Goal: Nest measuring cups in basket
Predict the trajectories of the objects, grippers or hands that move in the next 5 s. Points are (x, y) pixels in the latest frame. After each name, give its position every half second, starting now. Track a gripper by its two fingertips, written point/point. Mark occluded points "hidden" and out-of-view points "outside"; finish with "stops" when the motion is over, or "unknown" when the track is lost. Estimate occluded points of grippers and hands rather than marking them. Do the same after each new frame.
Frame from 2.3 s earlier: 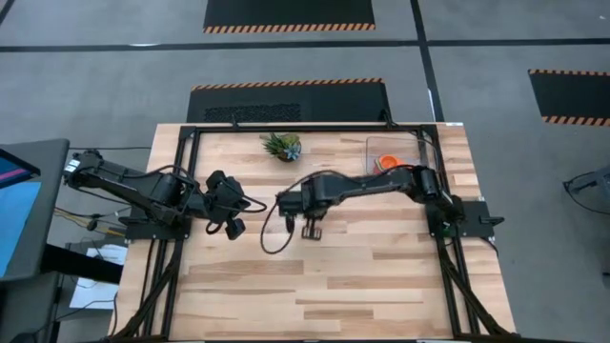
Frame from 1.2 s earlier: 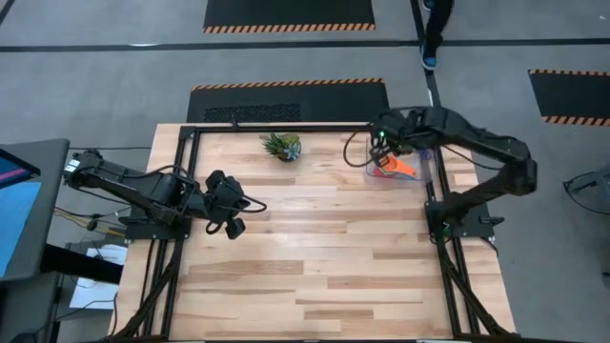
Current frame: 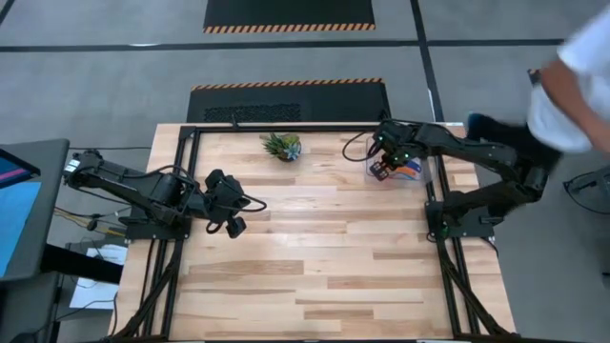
robot's left gripper: (250, 202)/(250, 202) (250, 200)/(250, 200) (250, 200)/(250, 200) (250, 200)/(250, 200) (249, 211)/(249, 211) (238, 205)/(238, 205) (237, 202)/(237, 202) (242, 197)/(242, 197) (241, 191)/(241, 191) (241, 184)/(241, 184) (239, 179)/(239, 179)
robot's right gripper: (385, 162)/(385, 162) (382, 167)/(382, 166) (380, 170)/(383, 167) (381, 166)/(387, 162) (375, 162)/(381, 158) (353, 194)/(353, 187) (367, 208)/(364, 200) (374, 209)/(370, 201) (377, 207)/(375, 199) (381, 202)/(379, 194) (382, 196)/(381, 189)

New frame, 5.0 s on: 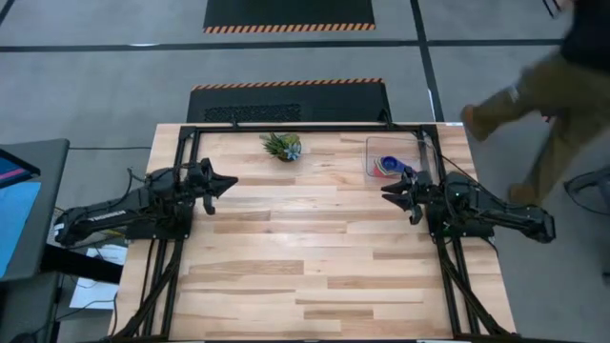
robot's left gripper: (239, 179)/(239, 179) (235, 180)/(235, 180) (237, 184)/(237, 184) (239, 193)/(239, 193) (239, 196)/(239, 196) stops

